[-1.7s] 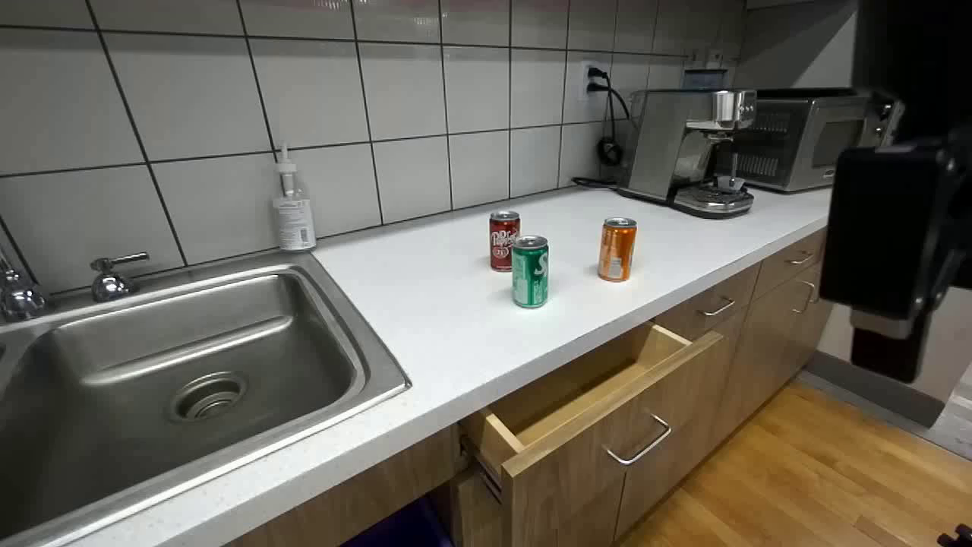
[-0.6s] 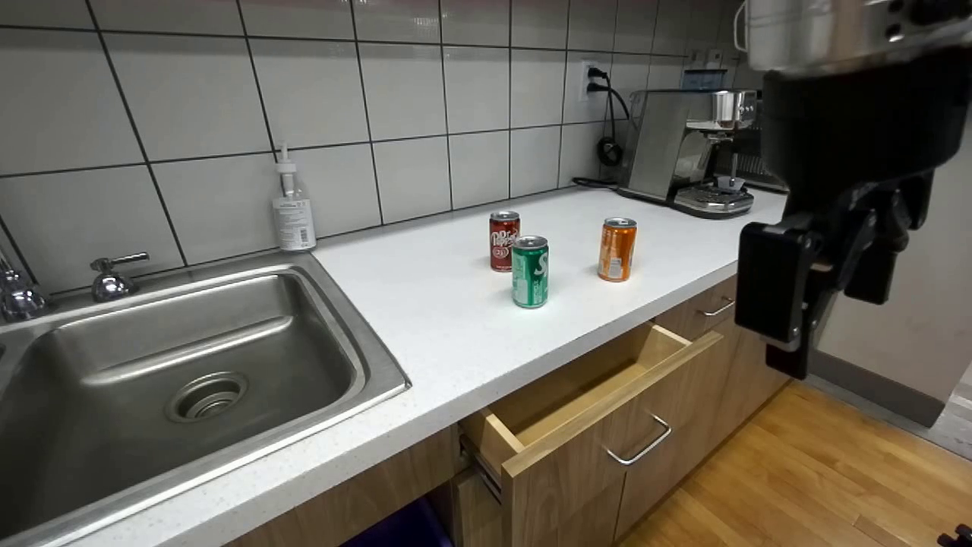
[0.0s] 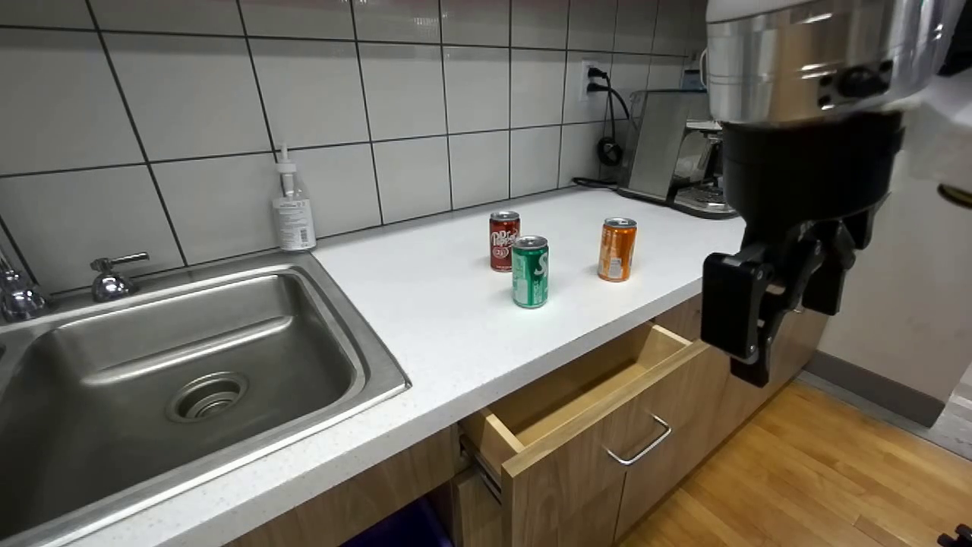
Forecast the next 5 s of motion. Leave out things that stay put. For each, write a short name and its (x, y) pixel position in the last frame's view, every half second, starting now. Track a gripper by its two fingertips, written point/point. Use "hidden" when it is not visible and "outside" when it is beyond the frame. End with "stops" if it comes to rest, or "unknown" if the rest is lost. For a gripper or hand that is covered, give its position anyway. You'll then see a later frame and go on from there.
gripper: (808, 307)/(748, 373) (808, 307)/(748, 373) (779, 314)/(723, 374) (732, 328)/(690, 385) (701, 340)/(666, 394) (671, 333)/(638, 379) (659, 336)/(626, 378) (658, 337)/(625, 379) (644, 348)/(610, 389) (626, 358)/(593, 397) (617, 359)/(584, 397)

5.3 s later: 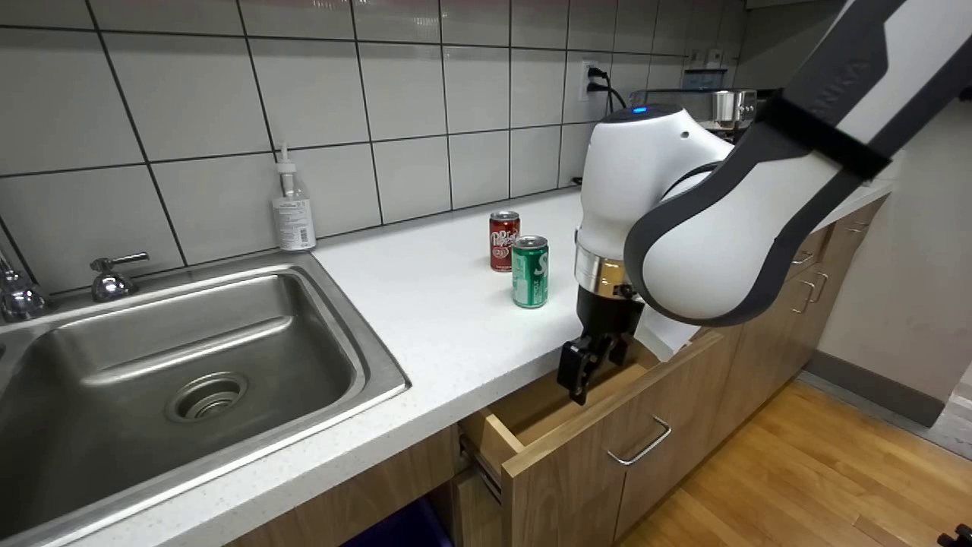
wooden drawer with metal handle: (583, 407) (583, 407) (583, 407) (585, 409) (590, 413) (595, 417) (606, 425) (621, 437) (636, 448) (642, 453) (644, 454)
gripper: (612, 362)/(579, 399) (612, 374)/(576, 408) (614, 378)/(576, 410) (620, 385)/(581, 416) (629, 391)/(590, 423) (634, 397)/(594, 430) (649, 408)/(610, 444) (672, 426)/(633, 466) (691, 449)/(653, 496) (701, 460)/(664, 510) (699, 450)/(660, 499)

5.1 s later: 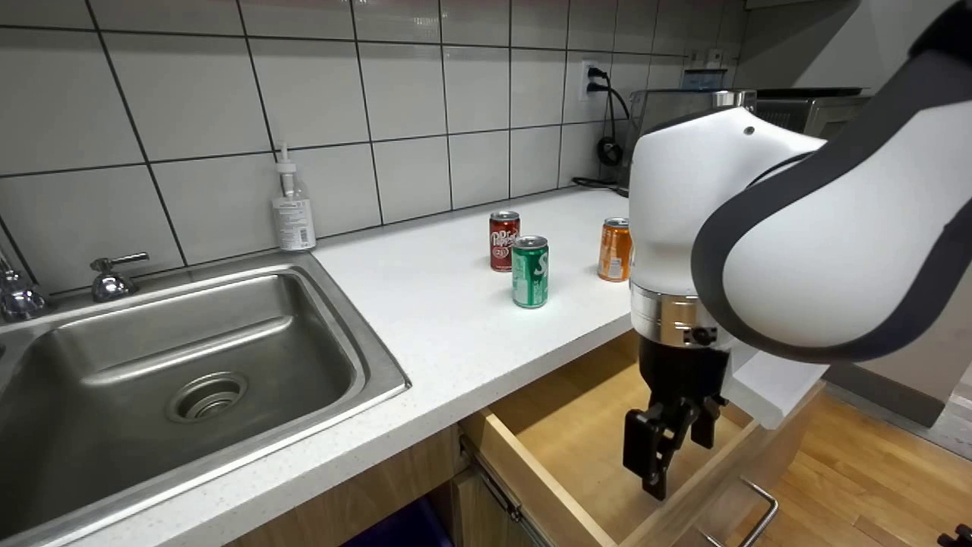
gripper: (696, 443)/(656, 491) (674, 400)/(631, 443) (651, 359)/(606, 395) (636, 323)/(590, 353) (629, 294)/(582, 318) (614, 273)/(567, 293) (605, 273)/(559, 293) (605, 273)/(559, 293) (605, 273)/(560, 294) (595, 266)/(549, 284) (578, 259)/(533, 274)

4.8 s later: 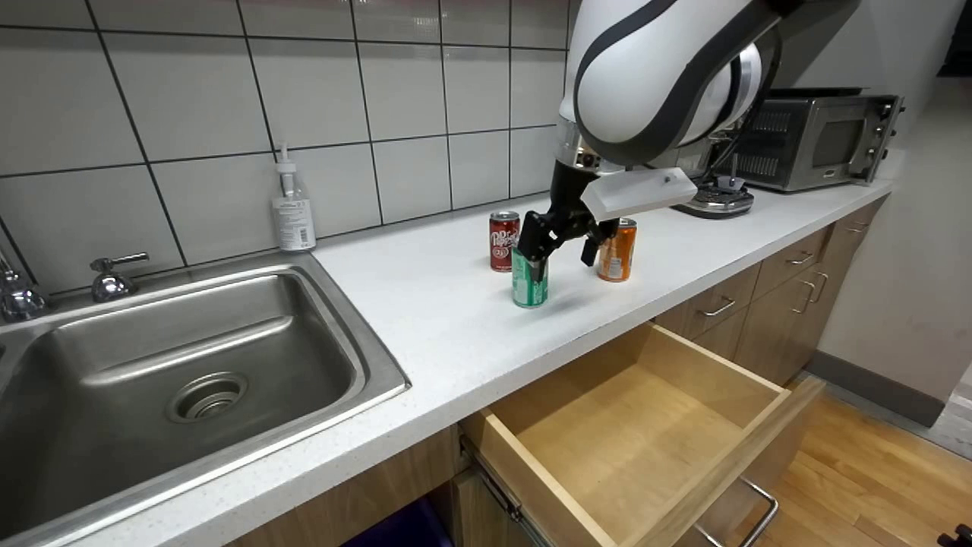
green Sprite can: (530, 272) (530, 272) (530, 272) (530, 272) (530, 272) (530, 272) (530, 272) (534, 267) (547, 267) (561, 276) (572, 290)
gripper: (584, 262)/(539, 278) (568, 254)/(523, 268) (556, 249)/(512, 262) (551, 248)/(506, 261) (548, 253)/(505, 266) (541, 259)/(512, 268) (541, 259)/(512, 268) (544, 255)/(515, 263) (557, 254)/(527, 264) (571, 260)/(541, 272) (582, 270)/(552, 286)

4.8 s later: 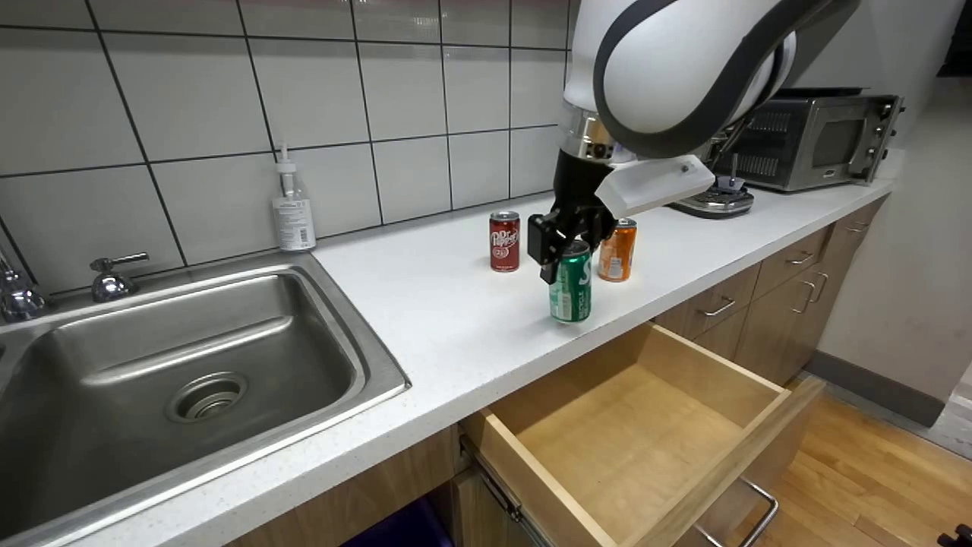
green Sprite can: (569, 281) (576, 304) (582, 327) (588, 349) (590, 372) (591, 396) (591, 414) (587, 425) (582, 434) (579, 443) (580, 449)
gripper: (578, 265)/(549, 279) (585, 280)/(555, 297) (587, 304)/(558, 323) (594, 328)/(565, 349) (594, 349)/(565, 371) (594, 372)/(566, 396) (595, 389)/(567, 415) (588, 401)/(561, 426) (585, 414)/(558, 440) (584, 414)/(558, 441) (585, 422)/(560, 449)

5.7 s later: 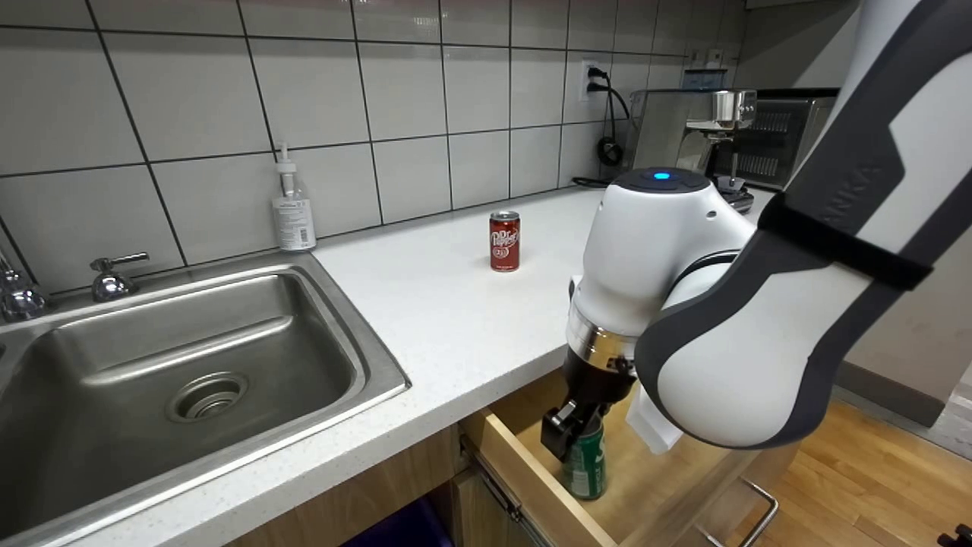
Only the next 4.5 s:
gripper: (586, 427)/(560, 455) (587, 426)/(562, 453) (593, 419)/(560, 454) (596, 412)/(558, 453) (591, 400)/(552, 439) (591, 383)/(550, 420) (593, 359)/(552, 394) (597, 314)/(553, 341) (605, 270)/(562, 292) (606, 236)/(564, 254)

